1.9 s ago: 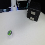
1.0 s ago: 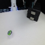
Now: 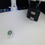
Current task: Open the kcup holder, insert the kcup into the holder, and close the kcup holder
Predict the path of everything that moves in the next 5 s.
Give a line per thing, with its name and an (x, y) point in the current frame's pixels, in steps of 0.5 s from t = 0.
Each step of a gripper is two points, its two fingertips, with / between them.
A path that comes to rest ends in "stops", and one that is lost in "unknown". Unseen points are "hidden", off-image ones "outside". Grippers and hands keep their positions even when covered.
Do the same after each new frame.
black k-cup holder drawer with silver handle: (34, 12) (34, 12) (34, 12) (34, 12) (34, 12) (34, 12) (33, 13) (33, 15) (33, 16) (32, 17) (32, 17)
robot gripper: (30, 7)/(36, 8) (31, 9)/(37, 11) (31, 12)/(36, 14) (30, 13)/(36, 16) (31, 14)/(35, 15) (31, 14)/(35, 16) (30, 16)/(35, 18) (29, 19)/(34, 21) (28, 21)/(34, 24) (27, 22)/(34, 26) (26, 23)/(33, 28)

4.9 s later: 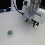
robot gripper: (26, 22)/(33, 27) (22, 24)/(28, 30) (18, 25)/(22, 33) (13, 26)/(15, 36) (11, 29)/(11, 38) (10, 30)/(9, 39) (10, 31)/(9, 39) (10, 31)/(10, 39) (10, 31)/(10, 37) (10, 32)/(9, 36) (11, 28)/(11, 32)

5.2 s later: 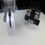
white k-cup with green lid: hidden (17, 20) (23, 16) (28, 12) (33, 9) (34, 9) (35, 9) (35, 9) (34, 10) (33, 11) (33, 11)
robot gripper: (11, 26)/(11, 29) (18, 18)/(19, 22) (22, 14)/(25, 17) (27, 10)/(30, 12) (31, 5)/(36, 7) (32, 6)/(36, 8) (33, 7)/(37, 8) (33, 7)/(37, 8) (32, 8)/(36, 9) (32, 8)/(36, 10) (32, 9)/(36, 10)

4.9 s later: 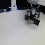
white k-cup with green lid: (33, 11) (33, 12) (33, 14) (33, 15) (33, 15) (33, 15) (33, 15) hidden hidden hidden hidden
robot gripper: (32, 9)/(36, 10) (32, 10)/(36, 12) (31, 12)/(35, 13) (31, 13)/(36, 14) (31, 12)/(37, 13) (29, 12)/(37, 13) (28, 16)/(37, 18) (28, 20)/(37, 23) (28, 22)/(36, 23) (28, 22)/(35, 23) (29, 22)/(35, 22)

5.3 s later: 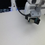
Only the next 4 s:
black k-cup holder drawer with silver handle: (33, 16) (33, 16) (33, 16) (33, 16) (33, 15) (33, 14) (34, 13) (34, 12) (34, 12)
robot gripper: (29, 22)/(36, 22) (29, 22)/(36, 22) (29, 22)/(36, 22) (30, 22)/(36, 21) (31, 21)/(37, 20) (33, 20)/(38, 18) (34, 17)/(38, 16) (35, 15)/(39, 13) (35, 15)/(39, 13)

